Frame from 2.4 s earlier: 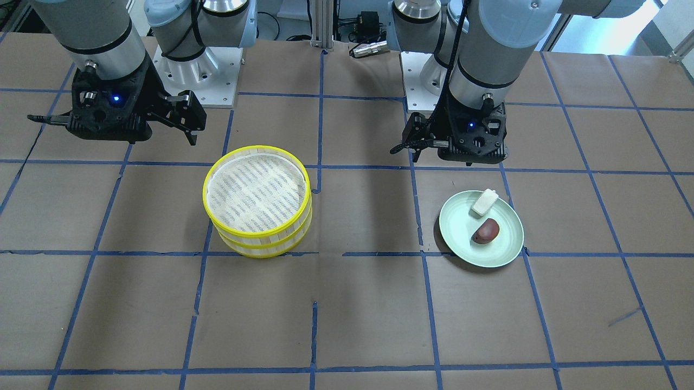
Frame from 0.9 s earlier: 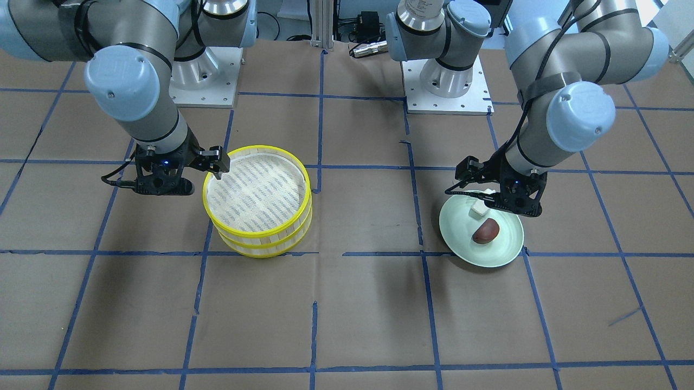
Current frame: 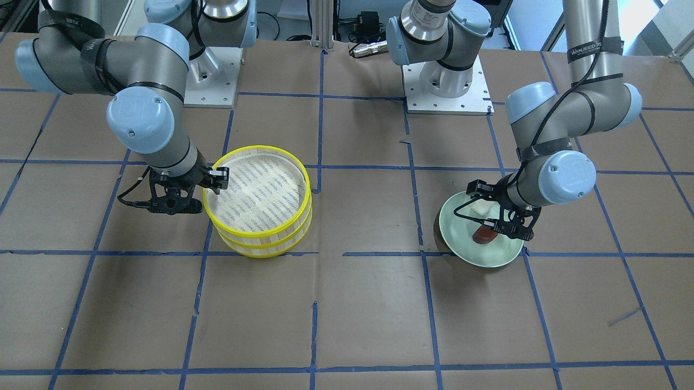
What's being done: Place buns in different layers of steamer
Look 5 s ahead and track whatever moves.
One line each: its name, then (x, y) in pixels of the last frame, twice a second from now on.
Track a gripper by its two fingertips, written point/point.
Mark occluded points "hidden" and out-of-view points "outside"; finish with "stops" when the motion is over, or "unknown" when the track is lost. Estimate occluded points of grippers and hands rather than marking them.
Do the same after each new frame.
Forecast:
yellow-rimmed steamer layer: (258, 196) (256, 196) (255, 194) (252, 192) (240, 186) (190, 167) (167, 159) (155, 156) (155, 156) (156, 157) (184, 165)
white bun: (480, 208) (480, 208) (481, 206) (483, 204) (476, 203) (424, 206) hidden hidden hidden hidden hidden
robot's left gripper: (506, 204)/(473, 195) (503, 203)/(475, 196) (493, 198)/(477, 193) (487, 195)/(485, 194) (487, 194)/(484, 194) (435, 197)/(433, 197) (342, 190)/(340, 190) (285, 194)/(282, 193) (291, 196)/(273, 195) (308, 198)/(272, 197) (394, 227)/(357, 226)
robot's right gripper: (217, 187)/(192, 187) (208, 188)/(202, 188) (205, 186)/(202, 186) (204, 186)/(200, 186) (192, 182)/(188, 182) (136, 160)/(132, 160) (101, 149)/(97, 149) (97, 148)/(93, 148) (98, 148)/(94, 148) (99, 148)/(95, 148) (122, 153)/(118, 153)

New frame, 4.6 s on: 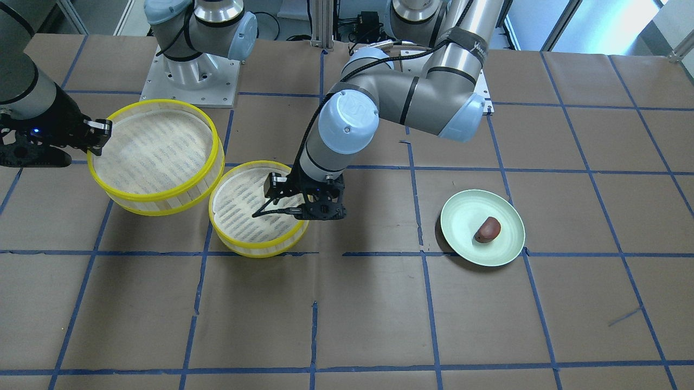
yellow-rimmed steamer layer: (156, 157) (188, 166) (220, 176) (251, 184) (252, 186) (253, 187) (253, 190) stops
robot's left gripper: (316, 201)/(279, 201) (405, 230)/(367, 228) (476, 245)/(440, 240) (496, 239)/(464, 232) (497, 234)/(470, 228) (491, 225)/(485, 224) (495, 210)/(490, 209) (488, 205)/(483, 204) (470, 186)/(465, 185) (458, 177)/(452, 176) (457, 176)/(451, 176)
robot's right gripper: (100, 148)/(95, 148) (128, 154)/(124, 154) (174, 167)/(171, 167) (200, 173)/(196, 173) (203, 173)/(199, 173) (205, 176)/(201, 176) (202, 184)/(199, 184) stops

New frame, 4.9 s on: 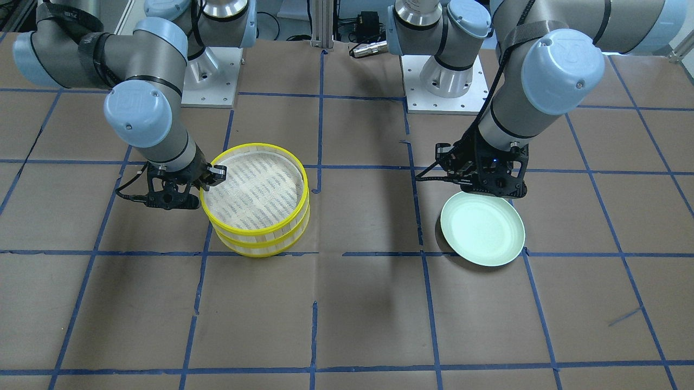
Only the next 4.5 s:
robot's left gripper: (457, 176)/(451, 176) (456, 177)/(450, 176) (406, 178)/(401, 178) (294, 185)/(289, 185) (295, 188)/(271, 187) (359, 181)/(314, 180) (443, 167)/(393, 164) (483, 165)/(431, 162) (486, 165)/(435, 162) (479, 160)/(430, 157)
robot's right gripper: (207, 184)/(203, 184) (214, 185)/(197, 184) (204, 169)/(160, 167) (185, 155)/(136, 151) (183, 150)/(134, 145) (181, 143)/(130, 139) (173, 148)/(120, 146) (168, 149)/(114, 147) (166, 139)/(111, 137) (167, 137)/(112, 135)

